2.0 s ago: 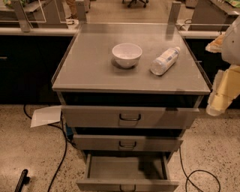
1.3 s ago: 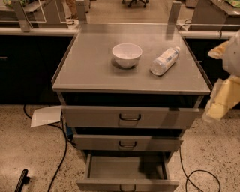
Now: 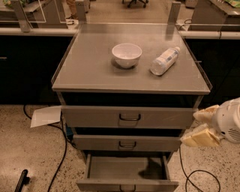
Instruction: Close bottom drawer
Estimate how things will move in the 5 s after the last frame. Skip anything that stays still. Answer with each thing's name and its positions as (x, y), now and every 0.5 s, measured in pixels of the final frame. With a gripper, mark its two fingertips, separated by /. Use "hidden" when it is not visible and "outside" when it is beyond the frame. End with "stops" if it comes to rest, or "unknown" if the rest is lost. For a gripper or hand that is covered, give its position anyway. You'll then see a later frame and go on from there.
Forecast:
robot gripper with yellow fingers: (194, 115)/(181, 140) (188, 124)/(185, 131) (186, 131)/(186, 135) (172, 161)/(172, 164) (162, 174)/(163, 177) (157, 178)/(158, 181) (159, 179)/(159, 182) (159, 180)/(159, 184) (157, 182)/(157, 186) (156, 183)/(157, 187) (156, 187)/(157, 190)

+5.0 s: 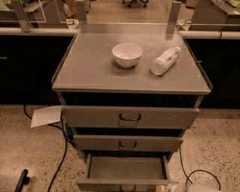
gray drawer with black handle: (127, 172) (127, 172) (127, 172) (127, 172) (127, 172) (127, 171) (127, 168) (127, 162) (127, 160) (127, 159) (127, 157)
robot gripper with yellow fingers: (156, 187)/(157, 190) (157, 188)/(158, 190) (158, 188)/(158, 190) (155, 186)/(155, 189) (153, 184)/(153, 187) (152, 182)/(152, 186) (151, 180)/(151, 183) (150, 175)/(150, 178) (148, 170)/(148, 173) (147, 166)/(147, 169) (147, 163)/(147, 166)

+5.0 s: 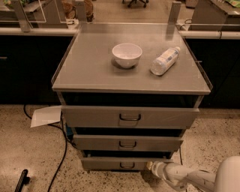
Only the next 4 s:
robot gripper with yellow fingers: (147, 163)/(147, 166) (147, 162)/(147, 165) (148, 161)/(147, 164) (147, 160)/(147, 163) (147, 159)/(146, 162) (150, 165)/(150, 168) (153, 170)/(153, 173) (151, 169)/(149, 172) (143, 167)/(139, 170)

